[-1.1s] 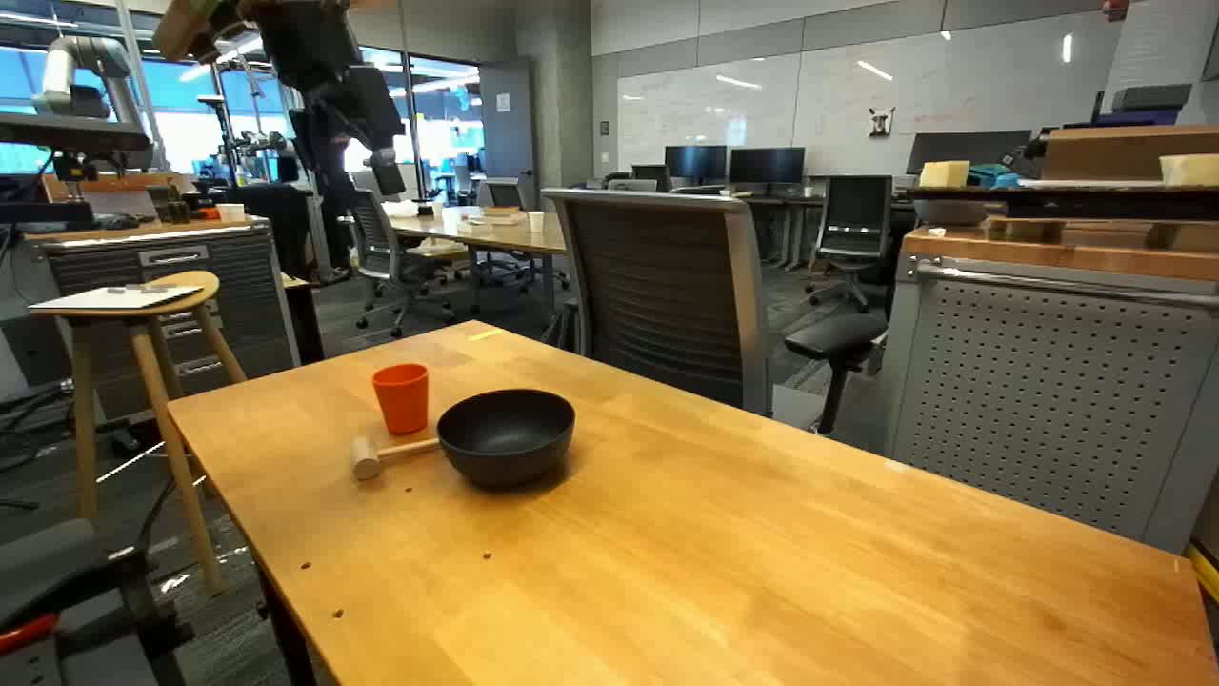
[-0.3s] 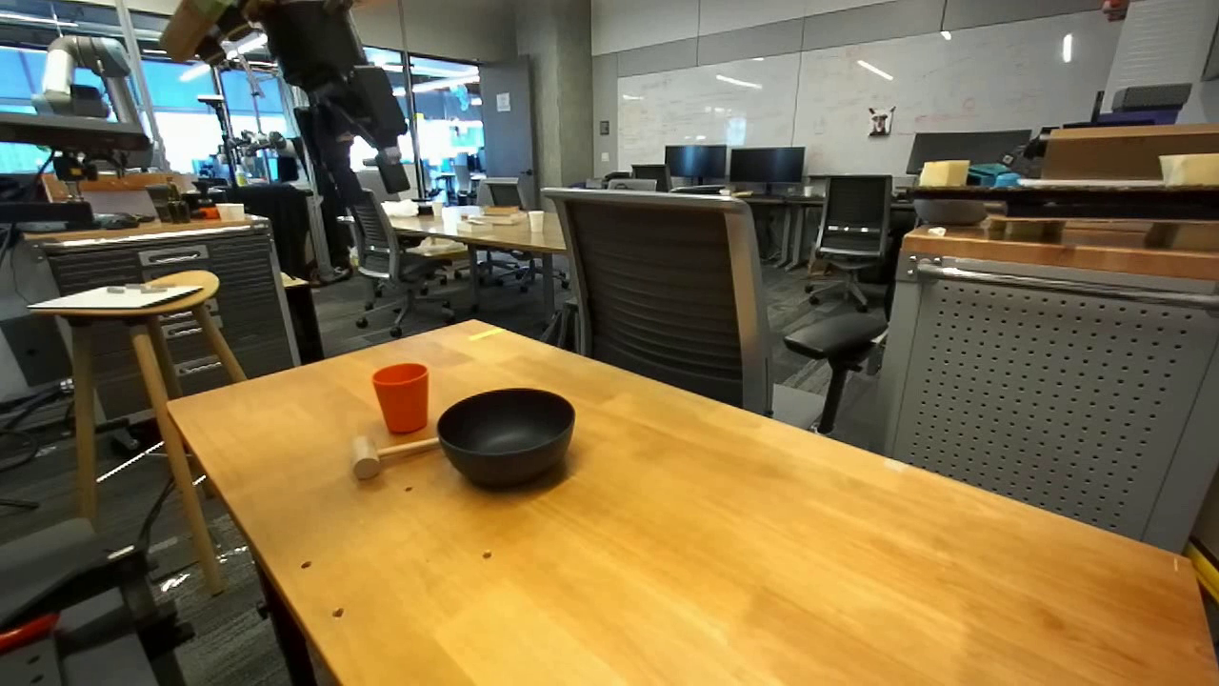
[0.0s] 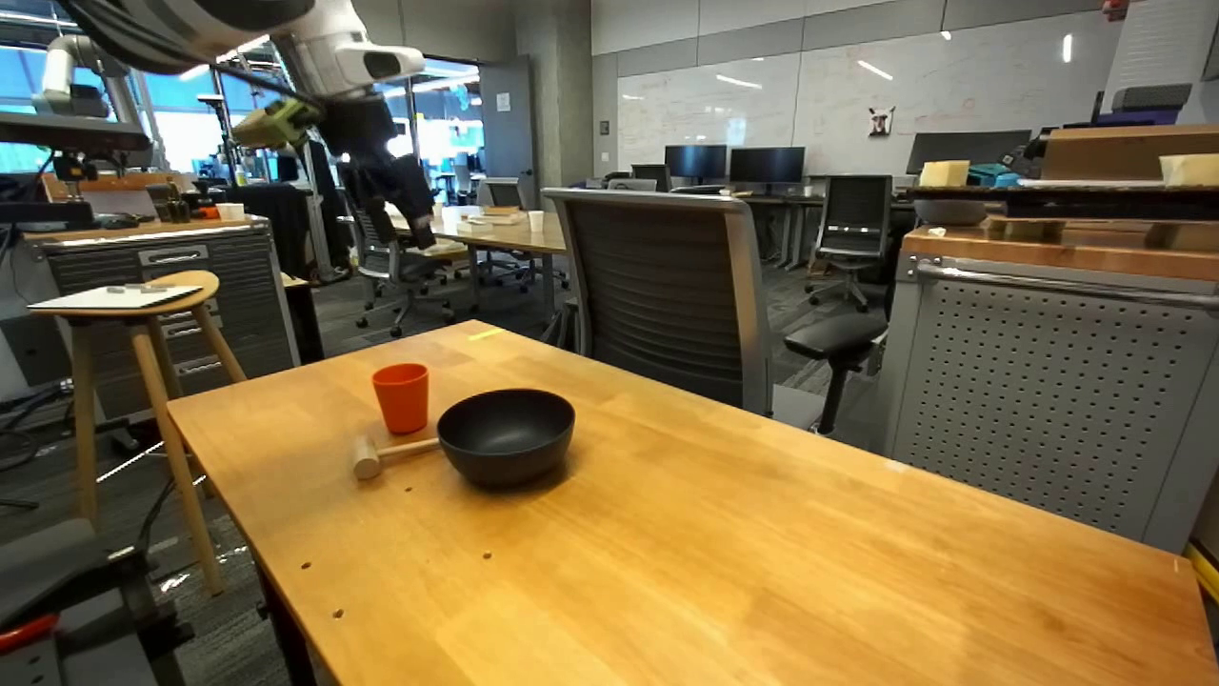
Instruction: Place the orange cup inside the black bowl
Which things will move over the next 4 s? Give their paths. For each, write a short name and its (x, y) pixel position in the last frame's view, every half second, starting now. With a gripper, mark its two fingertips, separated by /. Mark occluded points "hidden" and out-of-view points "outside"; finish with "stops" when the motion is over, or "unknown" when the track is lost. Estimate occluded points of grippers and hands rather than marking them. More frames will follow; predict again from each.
orange cup: (402, 398) (402, 398) (403, 394) (404, 388) (406, 382) (426, 394) (450, 409) (473, 423) (484, 427)
black robot gripper: (388, 244)/(425, 246) (397, 324)/(429, 340) (402, 358)/(426, 376) (405, 369)/(420, 383) (407, 380)/(414, 390) (424, 394)/(430, 404) (443, 409)/(449, 419) (462, 422)/(467, 433) (474, 410)/(465, 433)

